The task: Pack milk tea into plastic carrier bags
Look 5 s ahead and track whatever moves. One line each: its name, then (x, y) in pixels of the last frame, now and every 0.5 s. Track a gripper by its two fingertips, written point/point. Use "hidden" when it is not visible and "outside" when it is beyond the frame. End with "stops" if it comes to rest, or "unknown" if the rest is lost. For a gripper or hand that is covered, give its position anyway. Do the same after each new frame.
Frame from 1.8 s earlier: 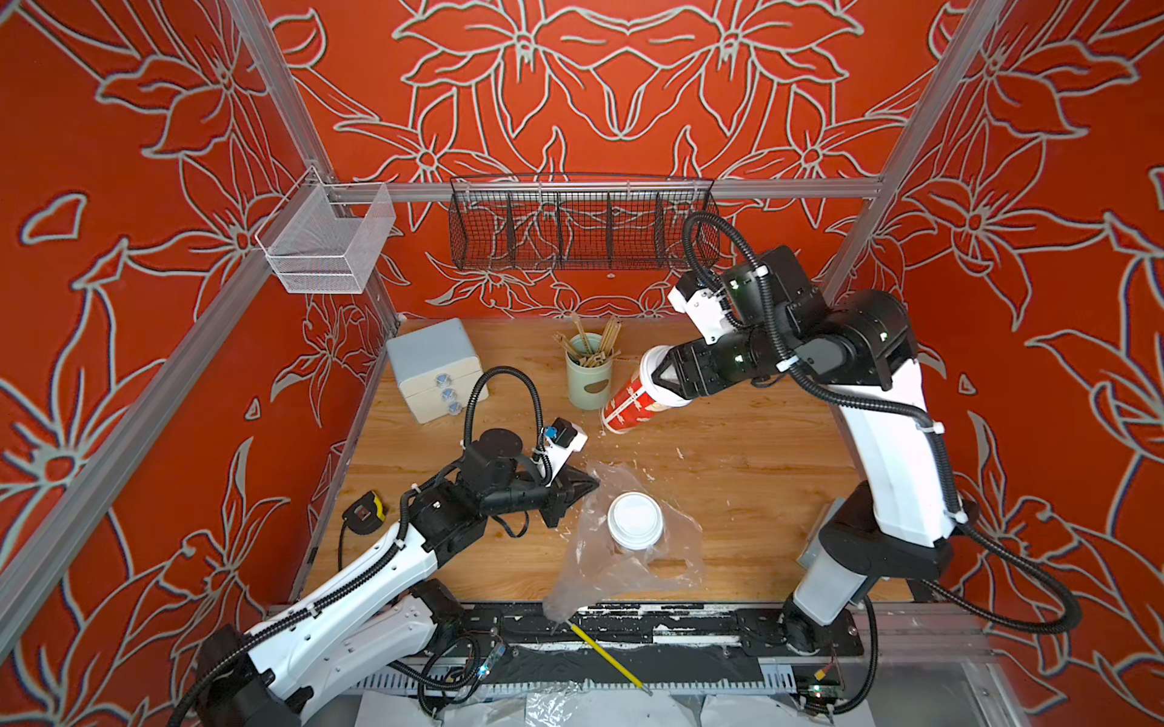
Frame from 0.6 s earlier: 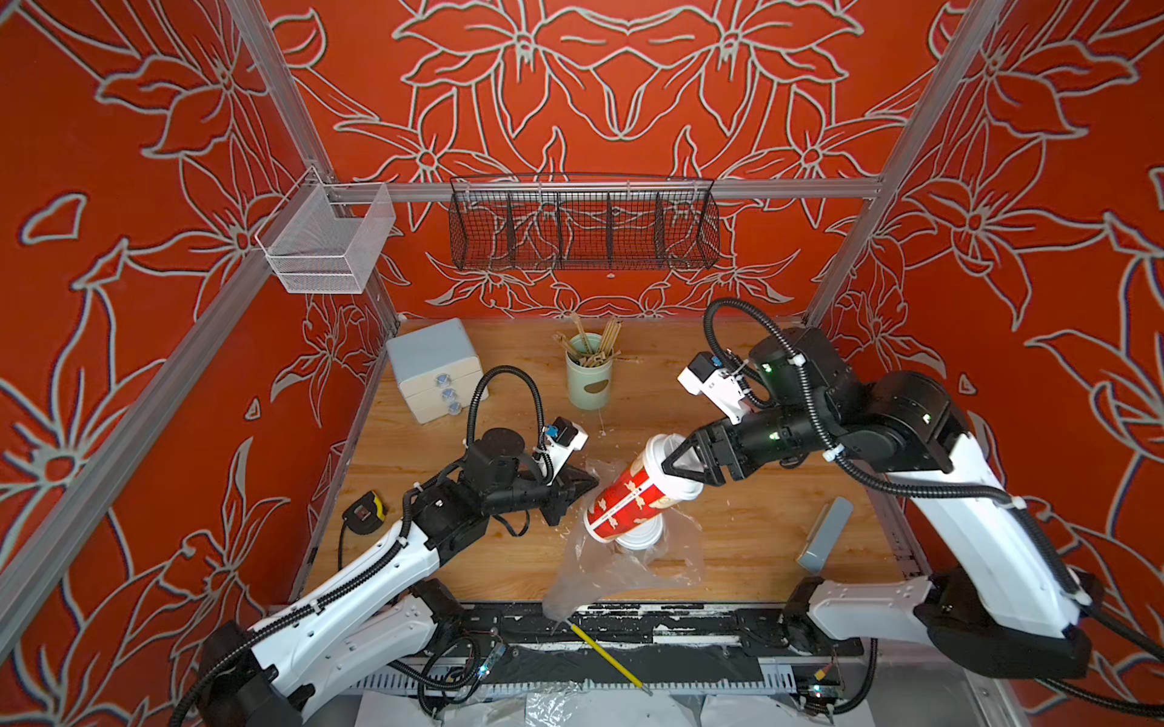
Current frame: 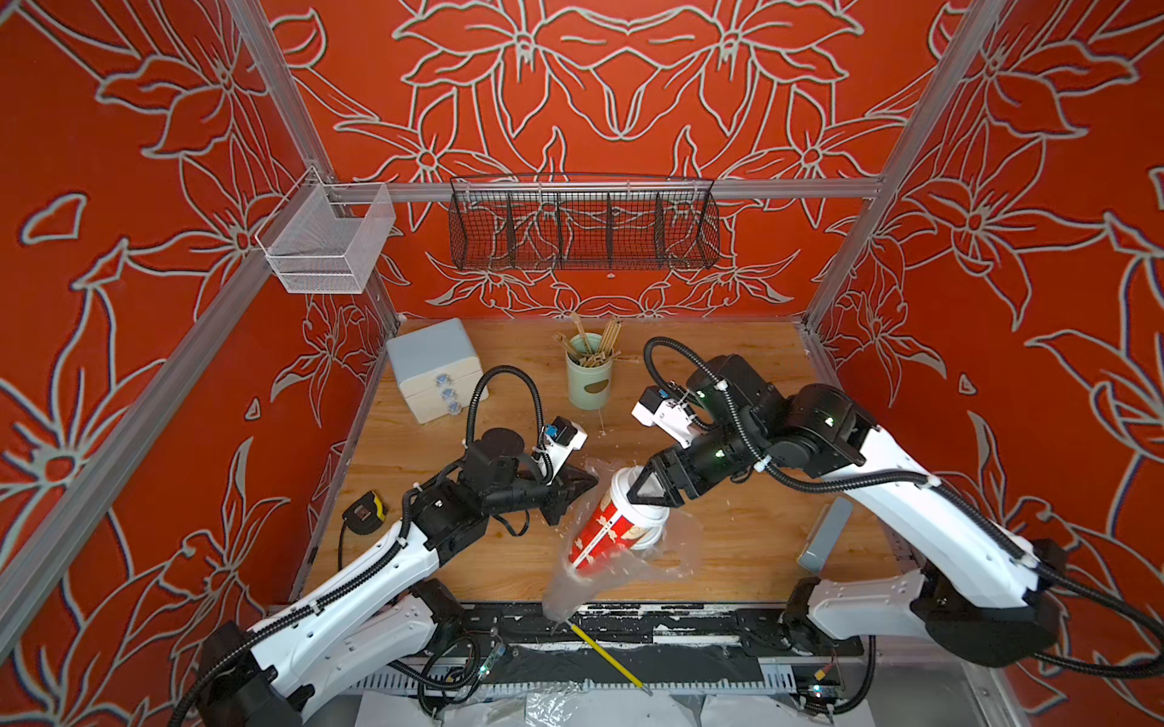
red milk tea cup with white lid: (613, 523) (596, 534) (585, 547) (578, 565) (574, 572) stops
right gripper: (629, 498)/(651, 469) (603, 515)/(623, 486) (587, 530)/(606, 500) (579, 546)/(594, 514) (575, 553)/(589, 520) (573, 554)/(589, 521) (571, 554)/(589, 521) (569, 558)/(587, 531) (615, 518)/(637, 498) (642, 567)/(662, 542) (640, 609)/(660, 582)

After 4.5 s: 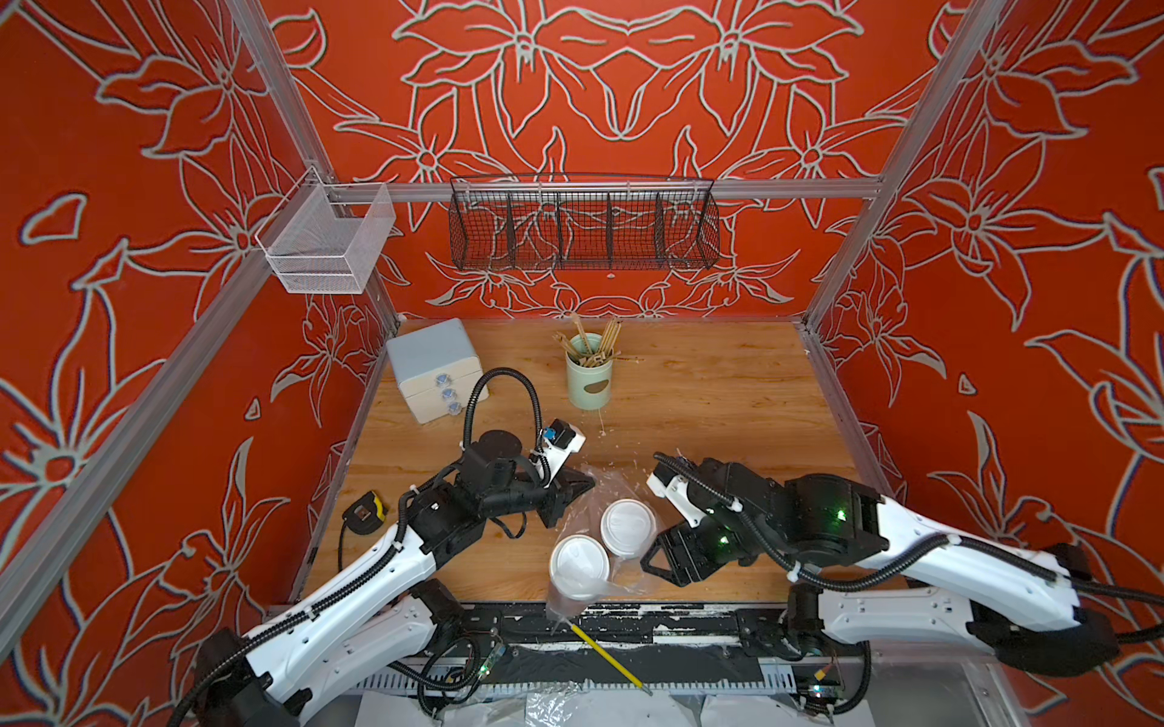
red milk tea cup with white lid: (577, 574) (577, 574) (578, 574) (577, 575) (575, 576) (586, 565) (617, 549) (620, 533) stops
white-lidded milk tea cup: (628, 533) (628, 533) (628, 533) (627, 533) (626, 533) (624, 518) (628, 491) (629, 478) stops
clear plastic carrier bag: (604, 542) (604, 542) (604, 542) (602, 542) (600, 542) (604, 536) (622, 514) (626, 500) stops
left gripper: (595, 480)/(593, 485) (597, 480)/(595, 485) (595, 480)/(593, 485) (595, 481)/(593, 487) (595, 483)/(593, 489) (595, 483)/(593, 489) (602, 471)/(600, 476) (607, 462)/(606, 467) stops
right gripper: (642, 567)/(662, 542) (640, 609)/(660, 582) (631, 574)/(649, 562) (628, 569)/(639, 560) (624, 563)/(629, 558) (640, 533)/(644, 529) (657, 494)/(660, 491) (666, 478)/(667, 474) (664, 476)/(666, 472) (662, 473)/(664, 469) (659, 455)/(662, 451)

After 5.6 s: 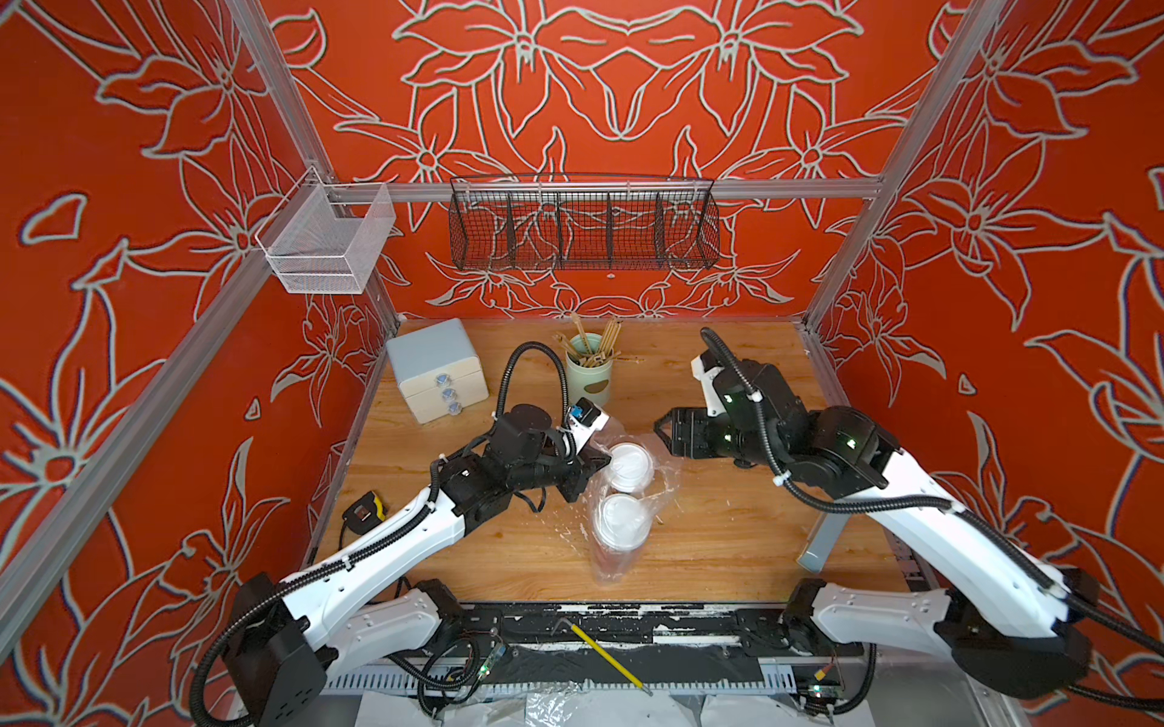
brown paper-wrapped straw: (597, 353) (597, 353) (597, 353) (597, 353) (598, 353) (600, 349) (629, 334) (687, 370) (676, 427) (643, 437) (623, 429)
right gripper: (655, 429)/(660, 423) (627, 393)/(632, 383) (615, 374)/(619, 363) (620, 367)/(622, 357) (619, 360)/(620, 355) (620, 353)/(622, 348) (656, 336)/(658, 330) (727, 378)/(729, 372) (719, 426)/(721, 420) (675, 424)/(676, 418) (652, 404)/(650, 398)

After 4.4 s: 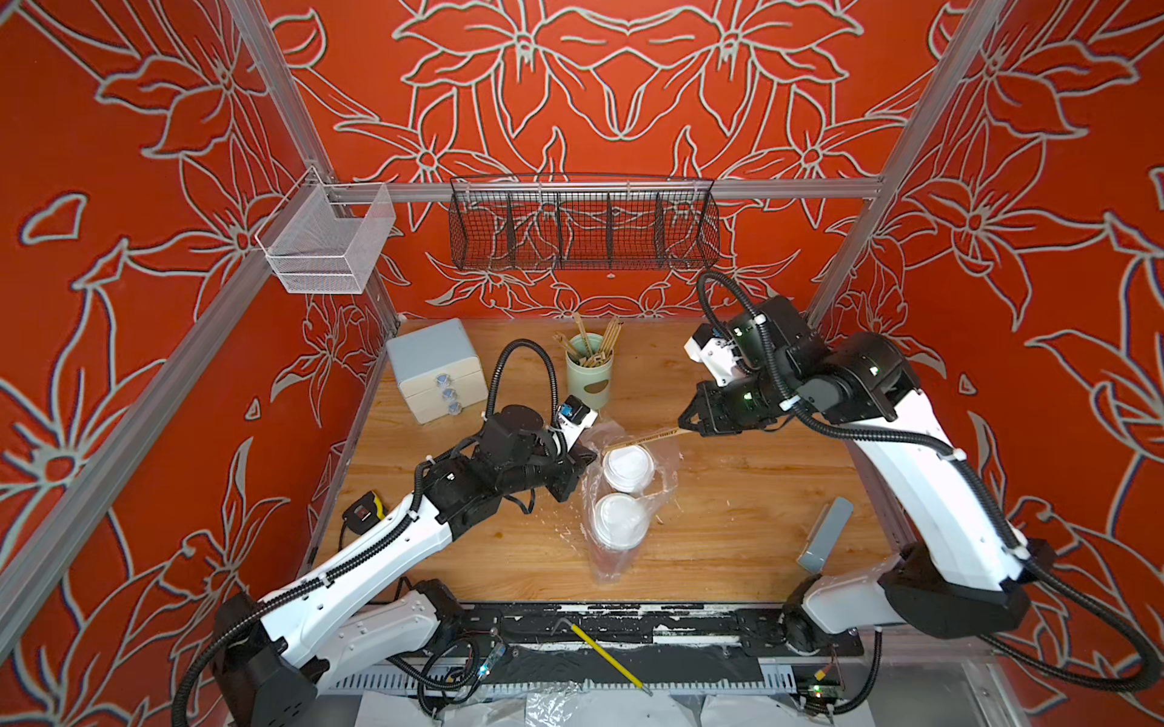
brown paper-wrapped straw: (646, 438) (622, 429) (627, 429) (628, 431) (616, 436) (622, 435) (614, 442) (607, 442) (612, 441) stops
right gripper: (678, 427)/(680, 422) (651, 403)/(649, 398) (658, 405)/(656, 400) (658, 405)/(655, 400) (642, 410)/(638, 405) (650, 409)/(647, 404) (644, 416)/(641, 411) (628, 413)/(624, 408) (628, 409)/(624, 402) (631, 402)/(627, 390) (634, 395)/(629, 378)

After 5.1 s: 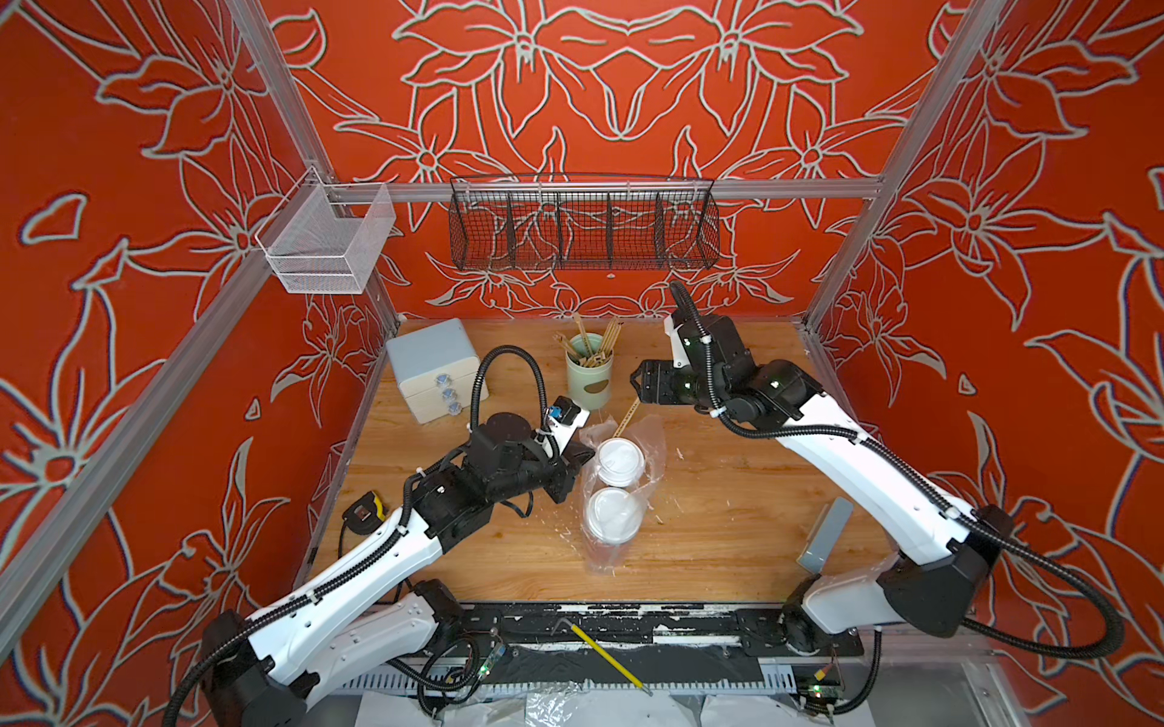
right gripper: (635, 394)/(629, 376) (631, 398)/(626, 382) (607, 409)/(602, 396) (621, 356)/(616, 342) (621, 338)/(618, 326) (617, 337)/(613, 327) (616, 334)/(615, 327) (616, 328)/(614, 322) stops

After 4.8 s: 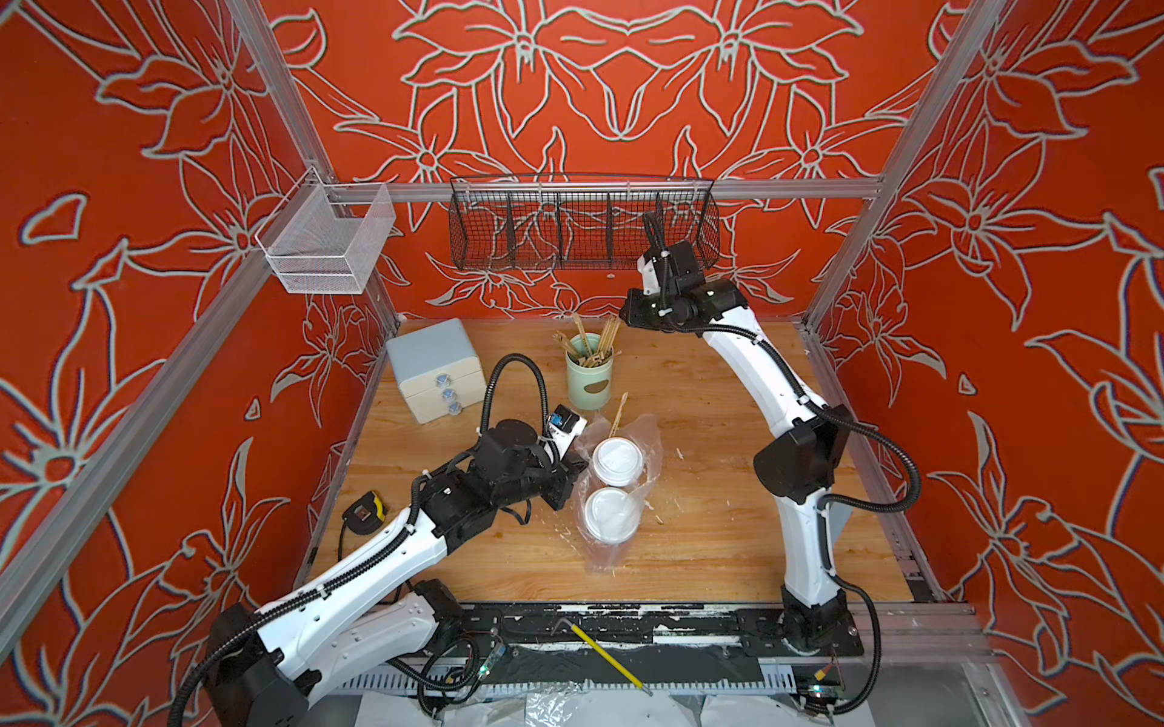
brown paper-wrapped straw: (607, 344) (606, 344) (606, 344) (609, 342) (643, 336) (653, 366) (634, 430) (605, 479) (593, 474) (588, 497) (589, 515)
right gripper: (622, 324)/(618, 313) (618, 327)/(615, 319) (615, 329)/(613, 324) (618, 324)/(617, 318) (663, 305)/(661, 300) (687, 324)/(685, 319) (667, 379)/(665, 373) (629, 425)/(627, 420) (608, 424)/(608, 418) (591, 457)/(589, 451) (583, 487)/(581, 482)

